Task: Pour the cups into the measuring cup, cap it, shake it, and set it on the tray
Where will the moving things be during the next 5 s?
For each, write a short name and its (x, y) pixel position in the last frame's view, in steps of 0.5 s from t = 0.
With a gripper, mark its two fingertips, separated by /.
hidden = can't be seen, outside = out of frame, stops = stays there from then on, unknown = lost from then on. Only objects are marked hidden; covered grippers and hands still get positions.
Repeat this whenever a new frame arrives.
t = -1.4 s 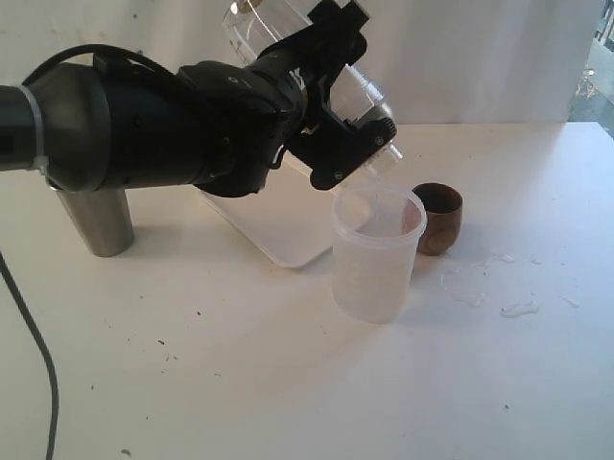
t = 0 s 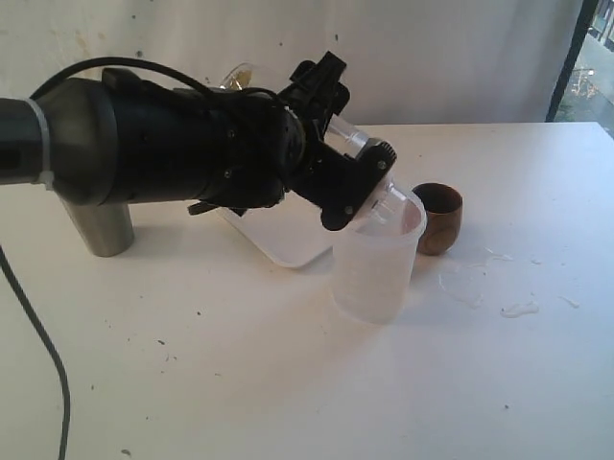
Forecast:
clear measuring shaker cup: (305, 141) (298, 127) (294, 115) (289, 102) (246, 69) (206, 107) (265, 140) (268, 153) (272, 166) stops
robot's left gripper: (321, 103)/(278, 168) (321, 96)/(275, 158) (339, 95)/(292, 155) (269, 65)/(283, 143) (250, 70)/(294, 93) (207, 113)/(258, 139) (263, 139)/(304, 161) (260, 133)/(309, 158) (249, 56)/(293, 77) (151, 4)/(151, 4) outside

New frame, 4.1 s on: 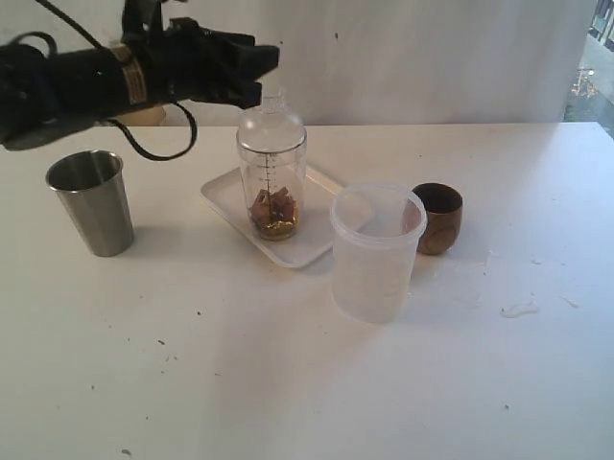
robot's left gripper: (254, 45)/(277, 56) (102, 8)/(102, 8) outside outside outside outside stops

